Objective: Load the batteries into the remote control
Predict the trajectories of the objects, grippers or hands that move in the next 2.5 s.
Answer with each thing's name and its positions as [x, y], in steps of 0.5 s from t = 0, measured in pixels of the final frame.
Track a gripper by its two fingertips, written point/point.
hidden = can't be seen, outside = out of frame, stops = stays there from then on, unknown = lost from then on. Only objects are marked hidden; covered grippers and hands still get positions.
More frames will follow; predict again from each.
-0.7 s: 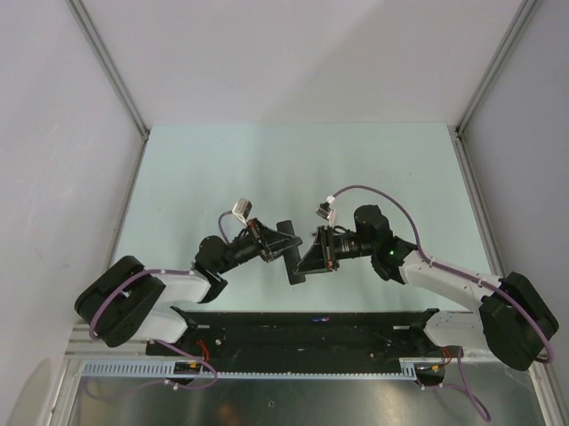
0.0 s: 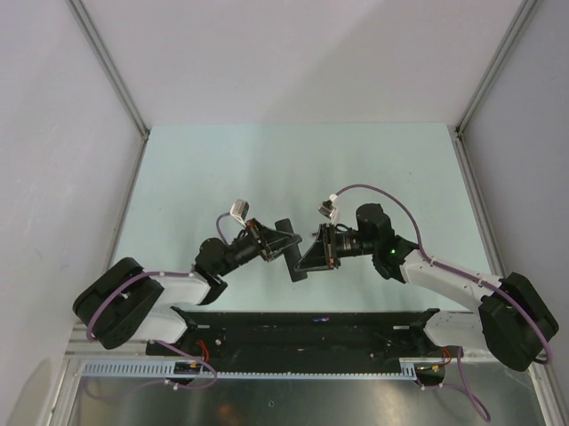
black remote control: [291, 250] [291, 253] [273, 230] [257, 207] [260, 213] [267, 218]
robot's left gripper: [301, 239]/[301, 238] [305, 247]/[305, 247] [285, 214]/[286, 213] [249, 211]/[252, 210] [256, 214]/[259, 214] [256, 211]/[280, 216]
robot's right gripper: [296, 266]/[296, 266] [297, 255]/[301, 258] [330, 235]/[341, 235] [347, 240]/[361, 240] [352, 241]/[367, 241] [357, 241]/[373, 241]

